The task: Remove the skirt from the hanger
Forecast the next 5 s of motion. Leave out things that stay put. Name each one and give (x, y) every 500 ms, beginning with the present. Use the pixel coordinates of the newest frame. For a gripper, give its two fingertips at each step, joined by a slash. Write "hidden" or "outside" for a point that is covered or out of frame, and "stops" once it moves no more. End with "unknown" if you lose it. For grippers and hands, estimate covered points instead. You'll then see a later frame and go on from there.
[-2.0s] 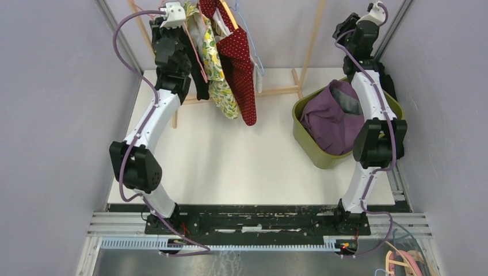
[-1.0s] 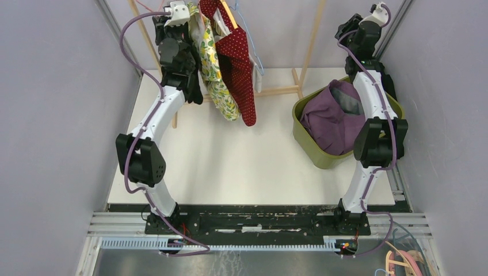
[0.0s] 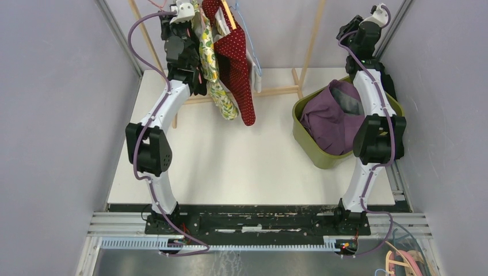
black skirt: (197, 60) (192, 63) (194, 64) (191, 61) (191, 61) (193, 62) (194, 62) (195, 62) (188, 59) (183, 60) (182, 61)
pink wire hanger: (194, 43) (189, 45) (191, 44) (189, 43) (190, 42) (190, 42) (191, 42) (191, 43) (182, 43) (176, 42) (171, 43)
robot's left gripper: (161, 10)/(161, 10) (146, 18)/(146, 18) (147, 26)/(155, 25) (137, 22)/(156, 21) (131, 37)/(157, 36) (158, 16)/(182, 14) (173, 18)/(194, 15) (170, 17)/(190, 14) (175, 17)/(175, 17) (170, 15)/(170, 15) (168, 13)/(168, 13)

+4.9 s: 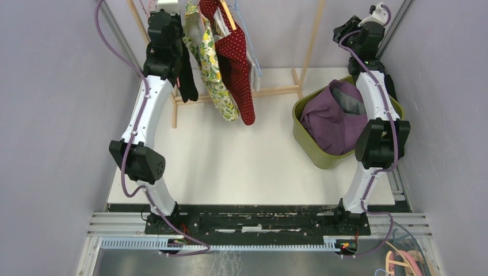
black skirt: (184, 63) (176, 53) (178, 60) (180, 70) (178, 95) (181, 101) stops
pink wire hanger: (172, 44) (166, 39) (164, 48) (162, 58) (163, 75) (167, 79) stops
lemon print garment: (210, 65) (208, 66) (208, 65) (208, 65) (204, 62) (200, 61) stops
red polka dot garment: (233, 60) (233, 60) (232, 60) (230, 60) (225, 62) (219, 61) stops
white garment: (249, 58) (249, 58) (248, 58) (246, 57) (244, 53) stops
robot's left gripper: (169, 15)/(169, 15) (168, 5)/(168, 5) (175, 20)/(175, 20) (163, 23)/(163, 23) (167, 55)/(167, 55) stops
robot's right gripper: (336, 30)/(343, 33) (336, 30)/(344, 34) (334, 32)/(341, 35) (288, 43)/(296, 41) (232, 86)/(238, 79) (208, 140)/(212, 128) (187, 142)/(191, 130) (176, 150)/(179, 138) (173, 145)/(177, 137) (194, 131)/(194, 131) (191, 139)/(198, 122)

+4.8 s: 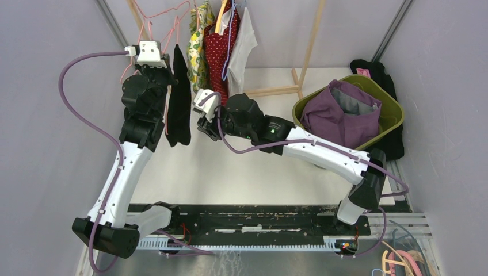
black skirt: (179, 101) (179, 100) (181, 99) (182, 97) (190, 95) (197, 92) (197, 93) (189, 93) (182, 94) stops
pink wire hanger: (166, 79) (167, 78) (168, 78) (170, 77) (174, 77) (178, 75) (178, 75) (172, 75) stops
lemon print garment: (199, 59) (199, 59) (200, 59) (200, 59) (202, 59) (210, 59) (213, 60) (211, 60) (207, 59) stops
red polka dot garment: (219, 60) (219, 60) (220, 60) (220, 60) (220, 60) (229, 59) (234, 58) (236, 59) (234, 59) stops
robot's right gripper: (197, 129)/(202, 120) (185, 142)/(191, 125) (170, 143)/(176, 125) (176, 132)/(176, 132) (197, 123)/(197, 123) (211, 120)/(211, 120) (201, 120)/(202, 117) (196, 117)/(196, 117) (194, 118)/(195, 115) (184, 133)/(188, 121) (176, 135)/(181, 121)

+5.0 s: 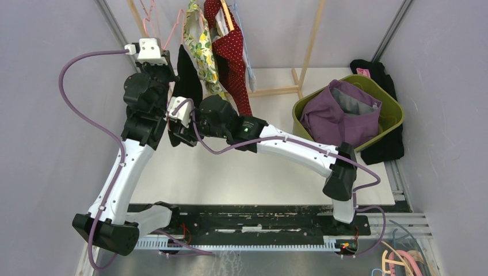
black skirt: (185, 96) (180, 96) (184, 96) (204, 89) (258, 77) (310, 67) (338, 82) (342, 101) (328, 124) (325, 119) (325, 116)
pink wire hanger: (169, 75) (168, 74) (170, 75) (170, 73) (171, 71) (173, 69) (175, 69) (176, 67) (177, 63) (175, 54) (172, 47)
robot's left gripper: (168, 50)/(168, 50) (167, 50)/(167, 50) (168, 51)/(168, 51) (167, 51)/(167, 51) (167, 48)/(167, 48) (170, 46)/(170, 46) (172, 46)/(172, 46) (177, 47)/(177, 47) (177, 42)/(177, 42) (178, 33)/(178, 33) (169, 26)/(169, 26)
robot's right gripper: (176, 135)/(180, 121) (175, 128)/(175, 128) (200, 113)/(200, 113) (216, 78)/(216, 78) (295, 19)/(295, 19) (341, 22)/(341, 22) (358, 54)/(358, 54) (370, 80)/(370, 80) (337, 108)/(337, 108) (335, 80)/(352, 81) (334, 59)/(351, 60)

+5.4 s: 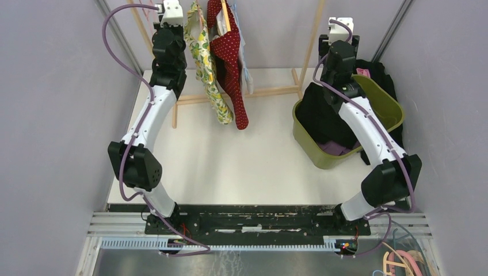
pink wire hanger: (169, 41) (164, 36) (163, 36) (160, 38) (159, 38) (163, 38) (169, 38) (175, 37) (182, 39) (181, 39) (178, 40)
robot's left gripper: (167, 20)/(167, 20) (159, 12)/(159, 12) (163, 2)/(163, 2) (165, 5)/(165, 5) (165, 9)/(165, 9) (155, 13)/(166, 12) (151, 3)/(166, 3) (162, 14)/(177, 15) (162, 24)/(176, 24) (195, 20)/(206, 21) (195, 21)/(206, 22)

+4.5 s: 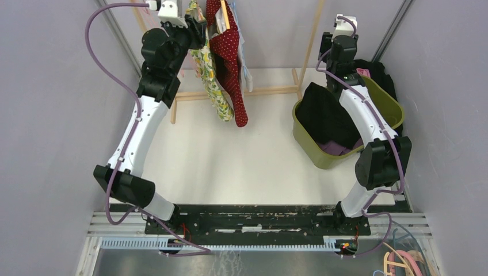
pink wire hanger: (181, 39) (178, 40) (171, 40) (159, 39) (154, 39) (153, 39) (154, 39) (155, 38) (158, 37) (160, 36) (163, 36)
lemon print garment: (207, 62) (207, 62) (207, 62) (208, 62) (204, 60) (201, 59) (196, 57) (198, 59) (198, 57) (197, 53) (196, 50)
robot's left gripper: (194, 20)/(205, 21) (195, 21)/(206, 22) (190, 21)/(201, 21) (192, 23)/(203, 24) (194, 27)/(206, 28) (196, 21)/(196, 21) (192, 16)/(192, 16) (195, 19)/(195, 19) (199, 12)/(199, 12) (202, 15)/(202, 15) (193, 10)/(193, 10)

